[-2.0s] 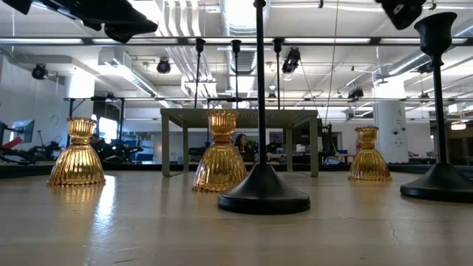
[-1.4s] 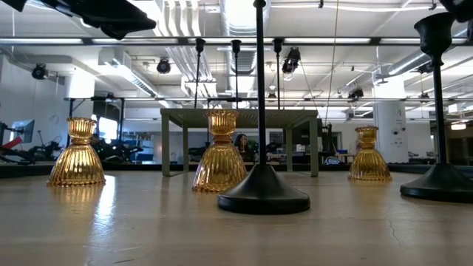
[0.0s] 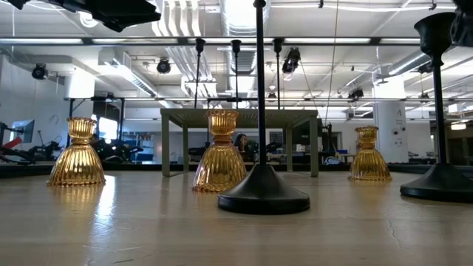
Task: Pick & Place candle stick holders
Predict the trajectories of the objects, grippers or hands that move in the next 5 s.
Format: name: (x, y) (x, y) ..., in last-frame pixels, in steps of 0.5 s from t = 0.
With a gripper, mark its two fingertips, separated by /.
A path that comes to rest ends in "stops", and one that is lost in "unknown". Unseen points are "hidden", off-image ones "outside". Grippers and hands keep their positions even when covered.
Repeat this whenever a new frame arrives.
robot's left gripper: (158, 15)/(154, 10) (159, 26)/(154, 21) (161, 18)/(157, 13) (161, 19)/(156, 14) (160, 23)/(156, 19) (159, 26)/(155, 22) (158, 30)/(154, 26) (158, 31)/(154, 27) (158, 32)/(153, 29) (158, 33)/(153, 30) (157, 36)/(152, 33)
robot's right gripper: outside (415, 48)/(415, 48) (403, 15)/(403, 15) (368, 28)/(368, 28) (368, 76)/(368, 76) (378, 95)/(378, 95) (392, 137)/(392, 137) (385, 147)/(385, 148) (376, 142)/(377, 148) (371, 141)/(372, 148) (361, 145)/(364, 151)

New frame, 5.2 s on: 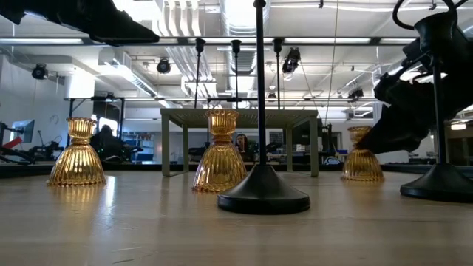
amber ribbed glass candlestick holder: (361, 154) (359, 154) (356, 149) (347, 112) (317, 64) (293, 86) (281, 89) (269, 91) (262, 92) (278, 92) (290, 93)
robot's right gripper: (358, 147)/(360, 153) (350, 149)/(352, 155) (345, 140)/(347, 143) (334, 100)/(336, 104) (308, 58)/(310, 62) (285, 80)/(287, 84) (279, 90)/(282, 93) (267, 83)/(270, 86) (250, 87)/(252, 90) (262, 82)/(263, 86) (283, 91)/(285, 93)

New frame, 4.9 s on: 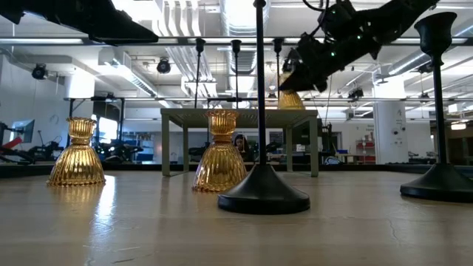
robot's left gripper: (156, 37)/(150, 34) (156, 36)/(151, 33) (156, 36)/(151, 33) (156, 36)/(151, 33) (156, 36)/(151, 33) (156, 36)/(151, 33) (156, 36)/(151, 33) (156, 36)/(151, 33) (156, 35)/(151, 33) (156, 35)/(151, 31) (131, 58)/(123, 50)
robot's right gripper: (280, 89)/(283, 91) (280, 96)/(283, 98) (281, 95)/(284, 98) (280, 94)/(283, 97) (279, 93)/(283, 96) (278, 91)/(284, 96) (279, 89)/(286, 96) (300, 73)/(305, 81) (316, 54)/(315, 65) (330, 36)/(328, 40) (335, 34)/(335, 34)

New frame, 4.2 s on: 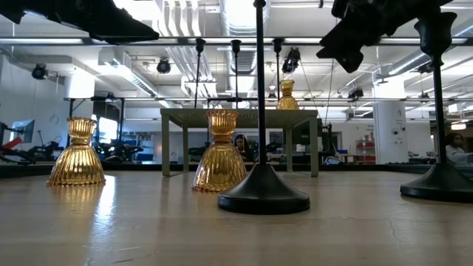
amber ribbed glass candlestick holder: (78, 152) (78, 152) (78, 152) (78, 152) (83, 152) (87, 152) (89, 152) (88, 151) (96, 147) (101, 142) (129, 90)
robot's left gripper: (156, 35)/(151, 32) (153, 35)/(146, 29) (104, 74)/(95, 64) (55, 128)/(46, 121) (73, 150)/(65, 143) (83, 144)/(74, 134) (100, 143)/(86, 130) (102, 150)/(87, 137) (111, 137)/(101, 130) (113, 131)/(105, 127) (136, 81)/(129, 76)
robot's right gripper: (321, 45)/(318, 54) (334, 33)/(333, 34) (333, 34)/(333, 34) (332, 32)/(332, 32) (332, 32)/(332, 32) (329, 28)/(329, 28) (329, 28)/(329, 28) (327, 24)/(327, 24) (323, 27)/(323, 27) stops

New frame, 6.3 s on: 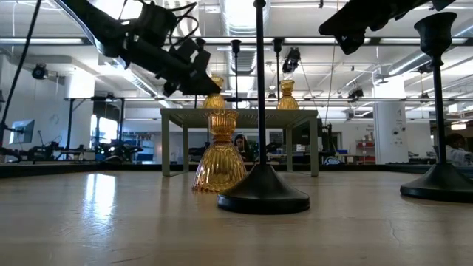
robot's left gripper: (213, 92)/(217, 90) (211, 94)/(216, 93) (210, 93)/(217, 90) (202, 78)/(211, 74) (182, 46)/(181, 34) (159, 52)/(153, 40) (144, 94)/(137, 84) (124, 144)/(122, 138) (120, 150)/(117, 145) (119, 150)/(117, 145) (138, 121)/(136, 115)
robot's right gripper: (321, 31)/(321, 31) (323, 34)/(323, 35) (323, 35)/(323, 35) (323, 35)/(323, 35) (323, 35)/(323, 35) (332, 49)/(332, 49) (332, 48)/(332, 49) (330, 45)/(330, 45) (333, 49)/(333, 49) (332, 49)/(332, 49) (327, 43)/(327, 43)

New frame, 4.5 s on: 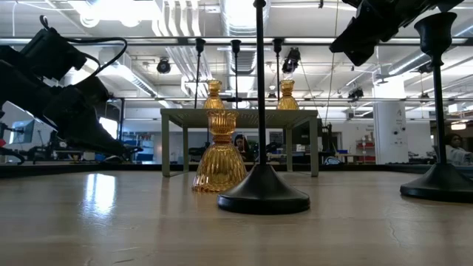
amber ribbed glass candlestick holder: (221, 152) (221, 152) (221, 152) (221, 152) (221, 152) (221, 152) (221, 152) (221, 152) (220, 152) (224, 139) (235, 111)
robot's left gripper: (119, 150)/(117, 145) (138, 121)/(136, 115) (143, 95)/(137, 78) (141, 72)/(118, 59) (173, 97)/(151, 89) (196, 121)/(177, 116) (220, 135)/(204, 131) (232, 141)/(214, 136) (234, 134)/(220, 128) (237, 122)/(225, 113) (239, 57)/(237, 49)

